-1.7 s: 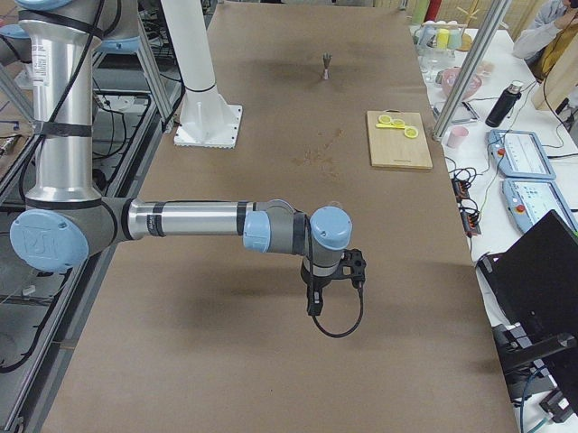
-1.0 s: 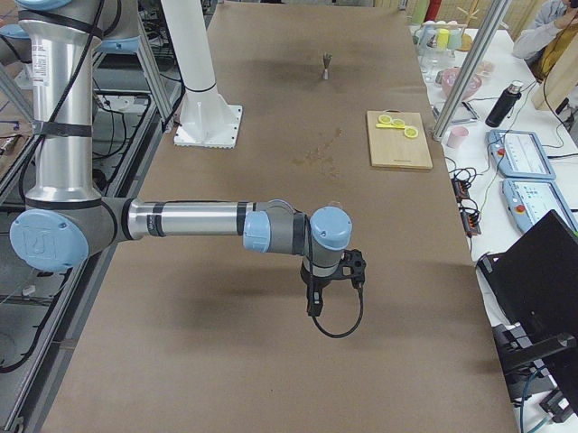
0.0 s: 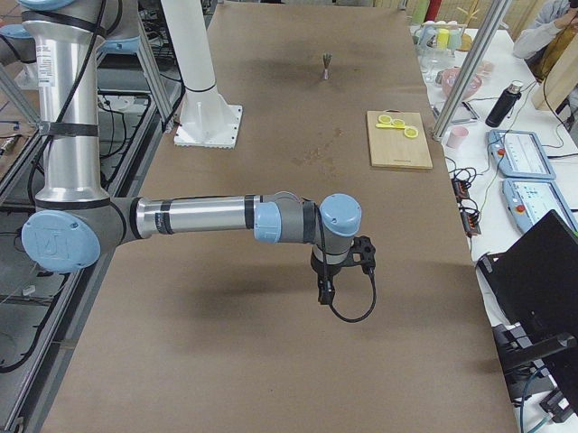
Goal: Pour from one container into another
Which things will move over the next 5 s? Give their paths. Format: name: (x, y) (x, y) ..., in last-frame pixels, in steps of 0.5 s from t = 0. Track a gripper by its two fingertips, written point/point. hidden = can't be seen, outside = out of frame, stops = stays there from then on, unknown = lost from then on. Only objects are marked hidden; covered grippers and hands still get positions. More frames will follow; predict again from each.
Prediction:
robot's left gripper: outside/(333, 4) outside/(333, 4) outside/(334, 7) outside/(336, 7) (339, 2)/(340, 9) (335, 12)/(339, 18) (323, 26)/(327, 32) (308, 40)/(313, 45) (301, 49)/(304, 54) (302, 51)/(304, 58) (303, 56)/(303, 65)
robot's right gripper: (319, 267)/(323, 298) (323, 262)/(329, 292) (335, 253)/(347, 280) (338, 238)/(353, 264) (345, 219)/(362, 243) (349, 212)/(368, 234) (343, 211)/(363, 229) (337, 201)/(359, 220) (331, 205)/(353, 224) (323, 212)/(346, 230) (319, 220)/(344, 233)

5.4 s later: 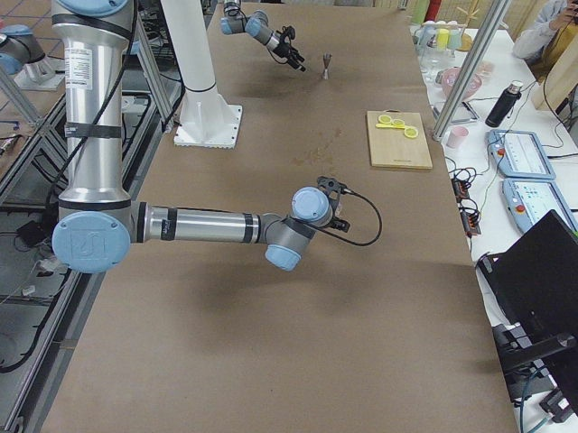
metal jigger: (326, 67) (326, 67) (326, 67) (326, 67) (326, 67) (326, 67) (326, 67) (326, 67) (328, 64) (329, 62) (340, 59)
robot's left gripper: (305, 63)/(306, 71) (317, 63)/(319, 72) (325, 62)/(328, 71) (328, 61)/(330, 70) (325, 60)/(327, 70) (324, 62)/(326, 72) (326, 61)/(328, 70) (328, 64)/(330, 73) (331, 68)/(332, 71) (334, 65)/(334, 67) (343, 58)/(343, 60)
robot's right gripper: (314, 216)/(339, 226) (311, 213)/(335, 222) (320, 207)/(344, 217) (320, 205)/(343, 215) (322, 204)/(344, 214) (322, 206)/(343, 216) (322, 206)/(343, 216) (322, 205)/(344, 215) stops

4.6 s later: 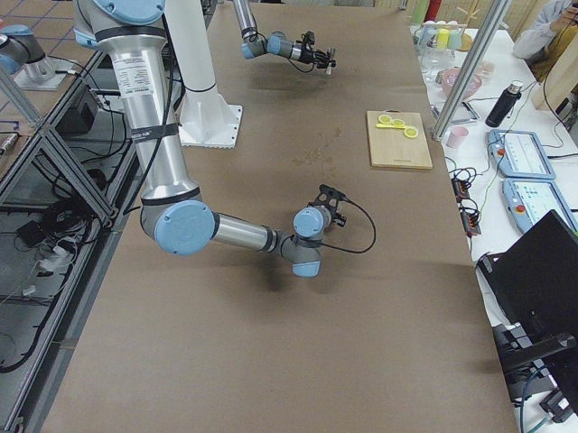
metal jigger: (330, 61) (342, 59) (349, 62) (347, 73) (343, 82) (338, 89) (332, 95) (321, 99) (310, 102) stops
robot's left gripper: (334, 64)/(335, 66) (345, 58)/(345, 60) (355, 63)/(353, 66) (354, 76)/(351, 79) (350, 87)/(347, 89) (345, 94)/(342, 96) (338, 101)/(334, 103) (321, 104)/(317, 105) (312, 108)/(308, 109) (312, 111)/(308, 112) (319, 109)/(315, 111)
robot's right gripper: (325, 208)/(341, 215) (326, 209)/(340, 216) (327, 209)/(339, 215) (329, 208)/(341, 214) (332, 207)/(344, 212) (336, 200)/(348, 205) (341, 192)/(353, 198) (351, 190)/(363, 196) (354, 179)/(367, 184) (350, 171)/(363, 176) (351, 167)/(364, 171)

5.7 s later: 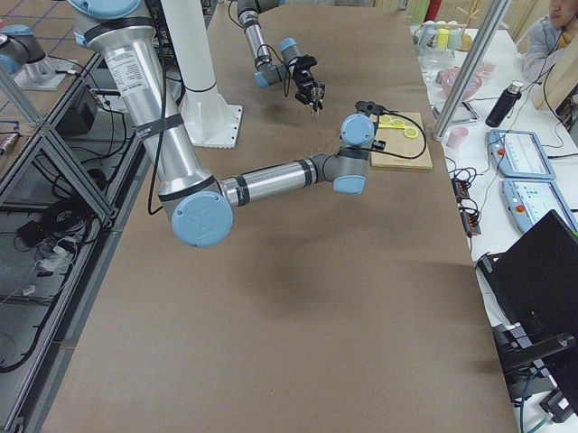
robot's right gripper: (358, 144)/(371, 148) (355, 133)/(368, 136) (354, 129)/(368, 133) (353, 129)/(366, 132) (350, 123)/(363, 126) (346, 116)/(358, 119) (343, 111)/(356, 114) (337, 113)/(350, 115) (333, 113)/(346, 113) (335, 107)/(347, 107) (335, 100)/(348, 101)

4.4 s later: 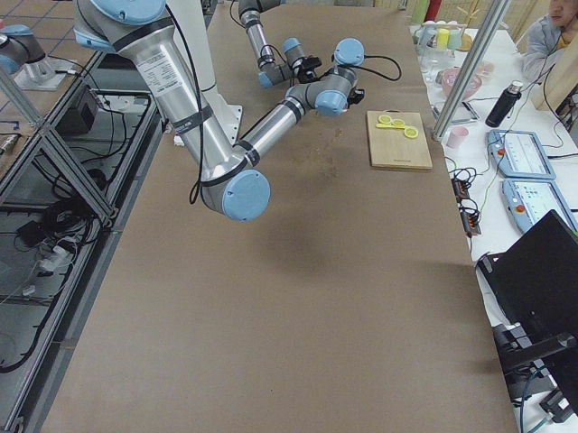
small clear glass cup: (342, 102) (342, 99) (341, 96) (340, 96) (339, 98) (335, 99) (331, 101) stops

